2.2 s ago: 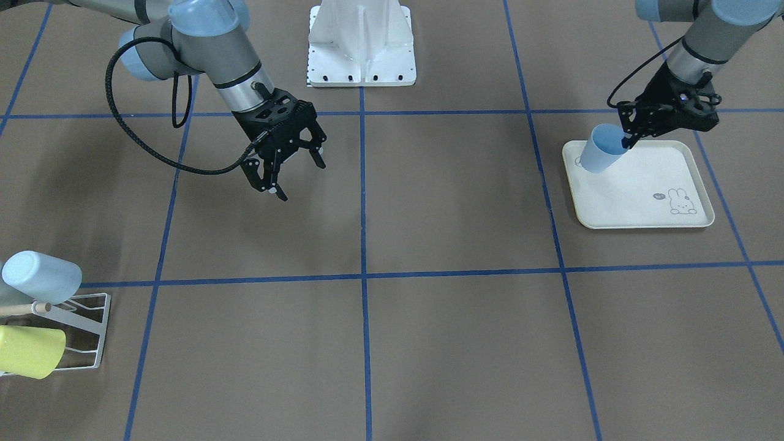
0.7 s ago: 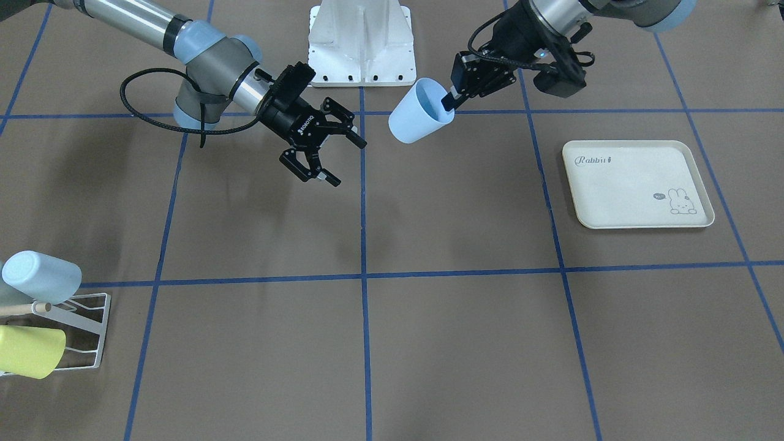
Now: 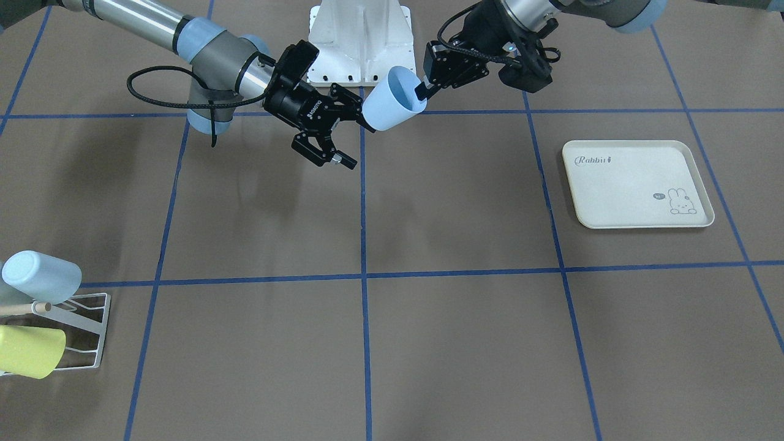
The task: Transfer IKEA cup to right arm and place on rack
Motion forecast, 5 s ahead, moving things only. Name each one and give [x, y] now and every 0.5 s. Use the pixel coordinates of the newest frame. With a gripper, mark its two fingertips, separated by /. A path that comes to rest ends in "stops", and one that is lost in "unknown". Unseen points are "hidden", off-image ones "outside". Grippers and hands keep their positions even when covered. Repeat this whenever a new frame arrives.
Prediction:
light blue IKEA cup: [393, 99] [389, 103] [385, 107] [381, 110] [380, 116] [376, 133] [329, 143] [247, 148] [159, 154] [51, 161] hidden
robot's left gripper: [416, 98]/[416, 98] [411, 99]/[410, 99] [409, 103]/[409, 103] [405, 110]/[404, 109] [404, 111]/[403, 111] [422, 110]/[393, 104] [462, 133]/[424, 127] [520, 166]/[479, 166] [588, 185]/[540, 182] [596, 185]/[548, 181] [594, 185]/[546, 181]
robot's right gripper: [379, 124]/[361, 157] [382, 115]/[364, 148] [383, 114]/[365, 146] [387, 111]/[369, 143] [387, 115]/[373, 142] [384, 128]/[371, 152] [356, 157]/[339, 179] [266, 152]/[241, 171] [149, 145]/[119, 162] [7, 151]/outside outside

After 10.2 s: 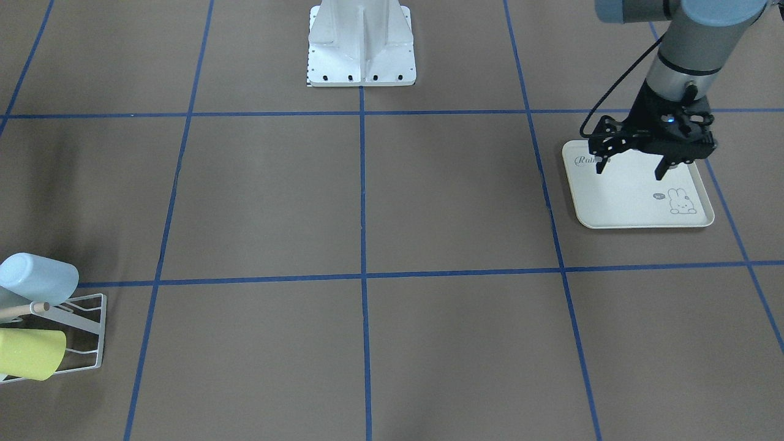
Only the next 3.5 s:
robot's left gripper: [689, 177]/[632, 170] outside/[731, 156] outside outside outside outside outside outside

